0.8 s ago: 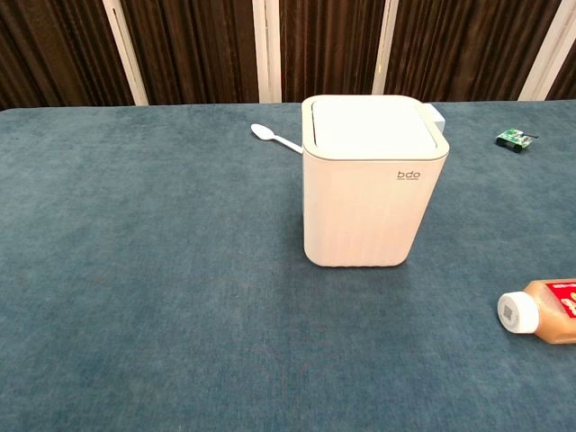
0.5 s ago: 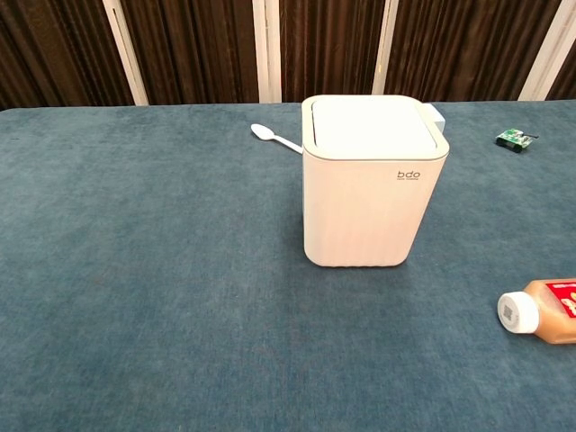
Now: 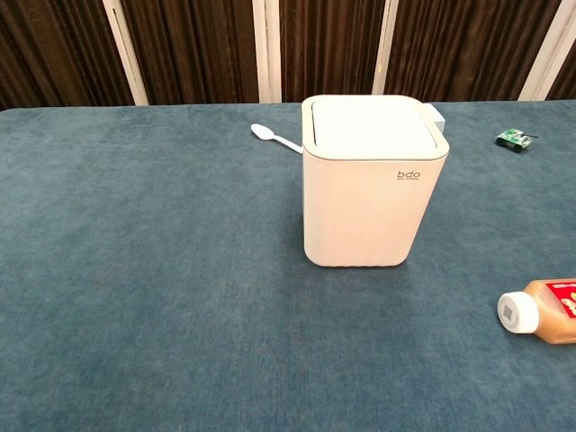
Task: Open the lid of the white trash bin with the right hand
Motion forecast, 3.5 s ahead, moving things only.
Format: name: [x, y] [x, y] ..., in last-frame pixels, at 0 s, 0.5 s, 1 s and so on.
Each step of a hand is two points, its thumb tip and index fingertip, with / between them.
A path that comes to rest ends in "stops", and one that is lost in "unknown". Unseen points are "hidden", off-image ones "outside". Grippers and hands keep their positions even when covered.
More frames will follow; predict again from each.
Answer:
white trash bin with hinged lid: [369, 176] [369, 176] [369, 176] [369, 176] [368, 177] [370, 175] [371, 163] [370, 149]
right robot hand: outside outside [565, 126]/[482, 81] [498, 134]/[420, 95] [464, 152]/[391, 126] [471, 156]/[405, 118] [500, 142]/[442, 75] outside

